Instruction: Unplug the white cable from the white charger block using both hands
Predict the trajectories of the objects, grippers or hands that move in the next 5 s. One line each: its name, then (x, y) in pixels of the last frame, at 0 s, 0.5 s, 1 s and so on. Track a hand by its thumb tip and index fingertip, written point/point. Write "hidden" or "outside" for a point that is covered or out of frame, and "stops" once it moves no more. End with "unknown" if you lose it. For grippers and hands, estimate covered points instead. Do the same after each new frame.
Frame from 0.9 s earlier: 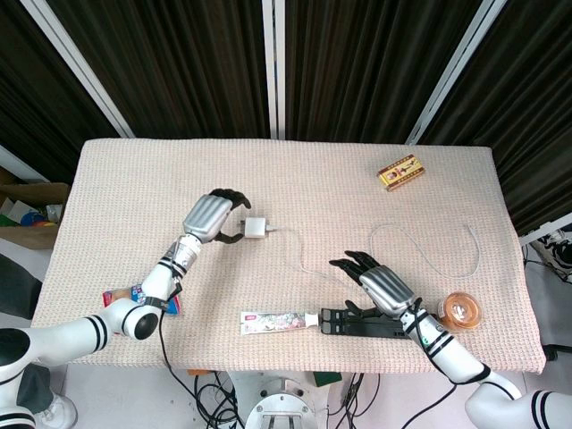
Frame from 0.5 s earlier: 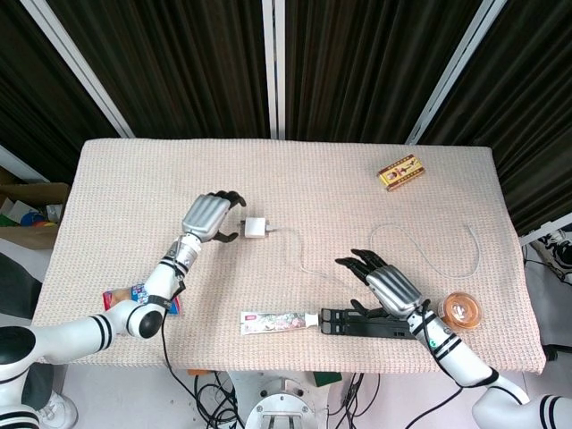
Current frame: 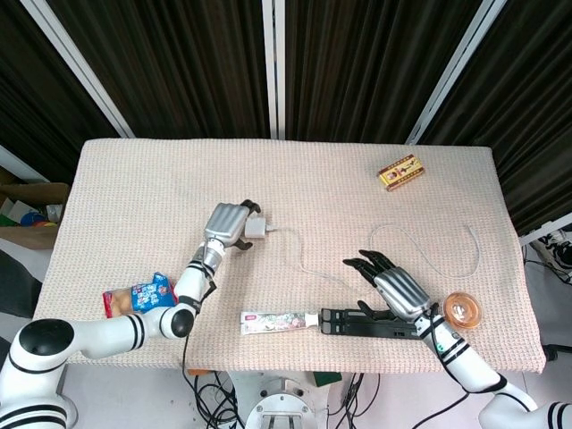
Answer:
white charger block: (255, 228) (255, 225) (254, 225) (254, 224) (257, 223) (262, 228) (269, 230) (272, 229) (274, 229) (277, 231) (273, 229)
left robot hand: (251, 244)/(259, 212) (255, 237)/(260, 206) (255, 237)/(259, 210) (254, 236)/(257, 213) (257, 234)/(258, 212) (262, 240)/(263, 216) (268, 243)/(270, 218) (273, 242)/(274, 217) (275, 241)/(276, 217) (277, 243)/(279, 219) (273, 241)/(274, 217)
right robot hand: (358, 302)/(343, 261) (360, 301)/(346, 260) (361, 301)/(347, 260) (362, 300)/(349, 259) (365, 289)/(352, 250) (344, 261)/(337, 228) (307, 242)/(305, 220) (294, 239)/(294, 222) (289, 237)/(290, 225) (290, 238)/(293, 229) (291, 240)/(295, 231)

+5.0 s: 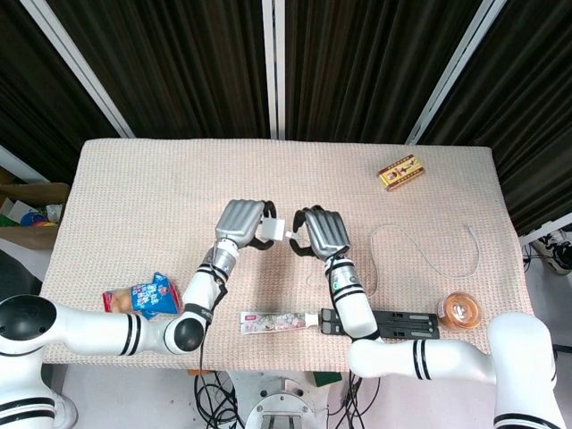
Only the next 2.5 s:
white charger block: (273, 229) (245, 219) (235, 223) stops
left robot hand: (273, 241)/(274, 217) (246, 231)/(246, 208) (234, 235)/(237, 207) (211, 235)/(216, 205) (137, 235)/(140, 198) (90, 285)/(88, 247)
right robot hand: (291, 240)/(295, 231) (316, 236)/(321, 227) (315, 231)/(318, 223) (316, 236)/(323, 184) (385, 237)/(385, 182) (454, 288)/(469, 231)

